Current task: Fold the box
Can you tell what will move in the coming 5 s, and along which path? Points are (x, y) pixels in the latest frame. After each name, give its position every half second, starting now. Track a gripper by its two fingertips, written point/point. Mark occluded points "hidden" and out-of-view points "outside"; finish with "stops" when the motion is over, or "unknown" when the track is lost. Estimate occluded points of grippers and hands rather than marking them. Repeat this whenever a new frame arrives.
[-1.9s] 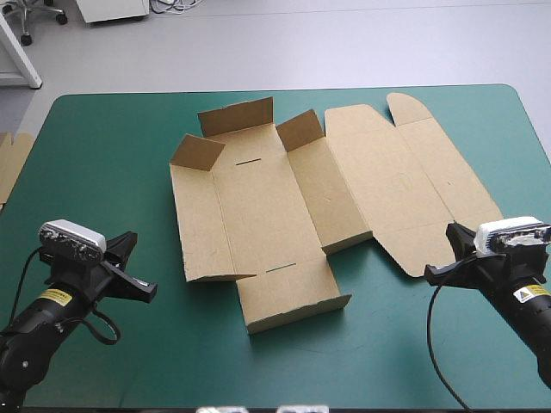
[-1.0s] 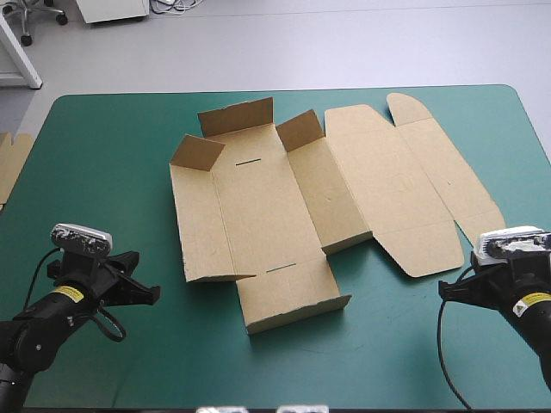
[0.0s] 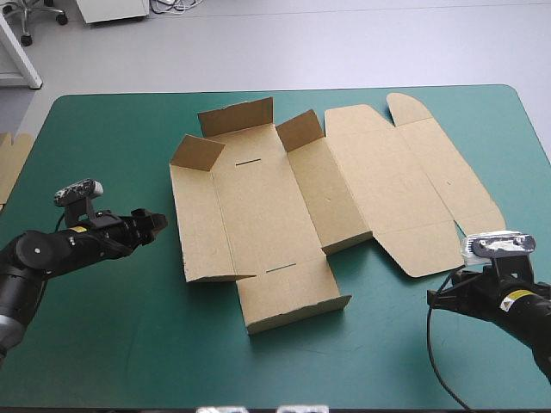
brown cardboard box: (323, 203) (324, 203) (324, 203) (328, 202) (333, 200) (338, 198) (322, 188) (305, 178) (310, 240) (304, 254) (302, 257)
left gripper: (165, 219)/(158, 232) (181, 223)/(172, 238) (198, 226)/(186, 243) (208, 227)/(198, 242) (215, 228)/(209, 237) (222, 228)/(219, 232) (201, 207)/(200, 211) (180, 186)/(180, 190) (189, 182)/(191, 187) (212, 167)/(215, 172) (238, 156)/(240, 162)
right gripper: (452, 279)/(455, 274) (452, 278)/(456, 273) (453, 277)/(456, 271) (453, 276)/(457, 271) (454, 276)/(457, 271) (455, 276)/(458, 271) (454, 275)/(458, 269) (454, 273)/(457, 268) (449, 271)/(452, 266) (445, 267)/(448, 262) (441, 264)/(445, 260)

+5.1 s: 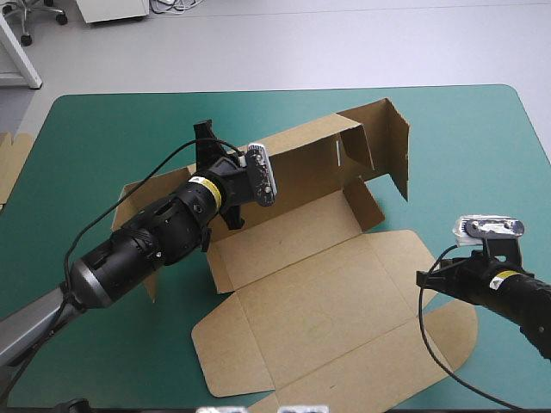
brown cardboard box: (301, 258) (300, 258) (304, 268) (305, 278) (300, 282) (294, 287) stops
left gripper: (242, 155)/(244, 160) (243, 156)/(246, 161) (250, 178)/(252, 183) (254, 193)/(256, 198) (251, 201)/(252, 206) (248, 208)/(249, 214) stops
right gripper: (441, 264)/(444, 260) (440, 263)/(443, 259) (438, 255)/(442, 250) (434, 241)/(438, 236) (425, 225)/(428, 220) (416, 206)/(418, 201) (400, 152)/(401, 147) (395, 138)/(396, 133) (396, 138)/(397, 132) (396, 143)/(397, 138) (394, 155)/(395, 150)

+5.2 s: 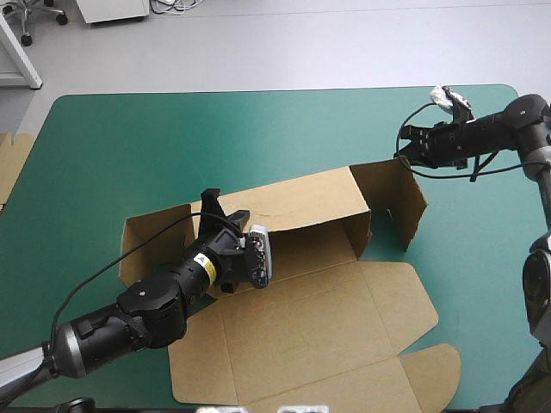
right gripper: (394, 158)/(395, 153) (394, 165)/(395, 160) (390, 181)/(390, 176) (383, 196)/(383, 190) (374, 207)/(374, 202) (363, 223)/(363, 218) (359, 231)/(359, 225) (350, 245)/(350, 239) (344, 249)/(343, 244) (340, 245)/(339, 240) (336, 241)/(336, 236)

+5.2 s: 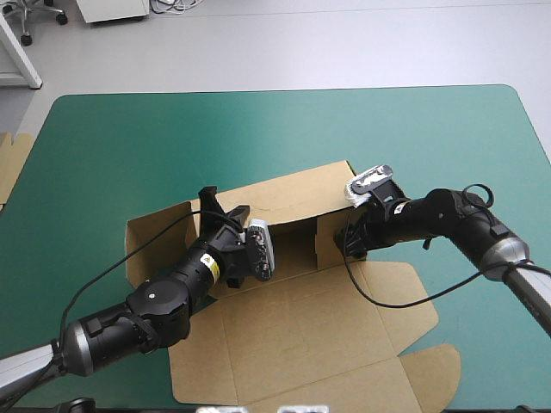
left gripper: (248, 206)/(249, 211) (247, 204)/(248, 209) (246, 203)/(248, 208) (245, 201)/(247, 206) (244, 199)/(246, 204) (243, 196)/(246, 201) (240, 193)/(250, 211) (238, 194)/(256, 228) (235, 202)/(253, 234) (161, 165)/(188, 188) (89, 137)/(116, 148)
right gripper: (335, 240)/(335, 235) (333, 231)/(337, 226) (330, 222)/(339, 216) (328, 213)/(341, 207) (333, 205)/(343, 199) (338, 197)/(345, 191) stops

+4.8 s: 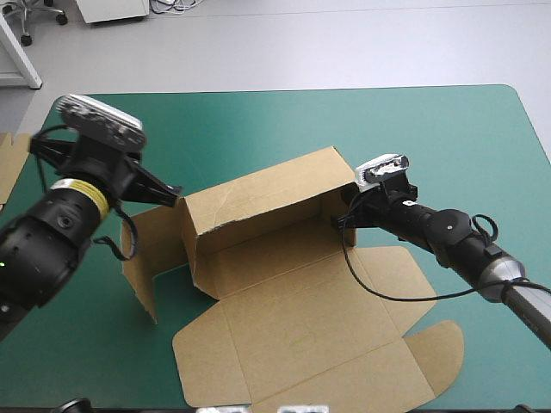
brown cardboard box: (292, 283) (292, 283) (290, 282) (293, 266) (296, 252) (294, 250) (292, 246) (291, 250) (288, 252) (286, 253) (283, 254)
left gripper: (110, 140)/(143, 157) (62, 133)/(82, 138) (96, 157)/(110, 162) (91, 154)/(101, 158) (91, 153)/(99, 157) (93, 155)/(101, 158) stops
right gripper: (339, 195)/(345, 189) (339, 195)/(345, 189) (345, 197)/(350, 192) (352, 177)/(357, 172) (358, 155)/(364, 152) (360, 147)/(366, 145) (365, 147)/(371, 145) (351, 154)/(357, 152) (355, 160)/(361, 153) (364, 167)/(372, 150) (373, 173)/(382, 148)

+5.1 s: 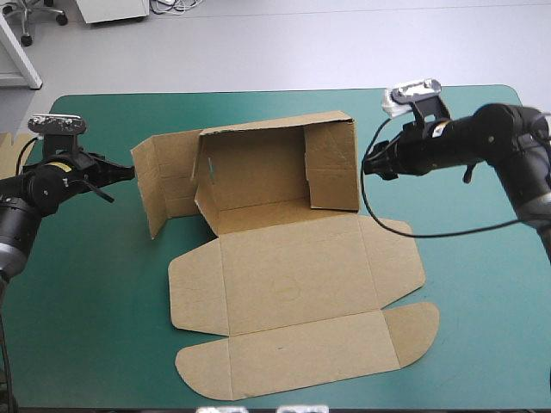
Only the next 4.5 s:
brown cardboard box: (282, 255) (282, 255) (282, 255) (283, 255) (292, 261) (302, 267) (301, 267) (299, 265) stops
right gripper: (375, 175)/(385, 148) (362, 176)/(369, 156) (349, 177)/(352, 164) (336, 178)/(337, 172) (343, 185)/(349, 177) (350, 192)/(361, 181) (348, 191)/(359, 182) (345, 190)/(355, 183) (341, 188)/(351, 183) (333, 168)/(345, 164)

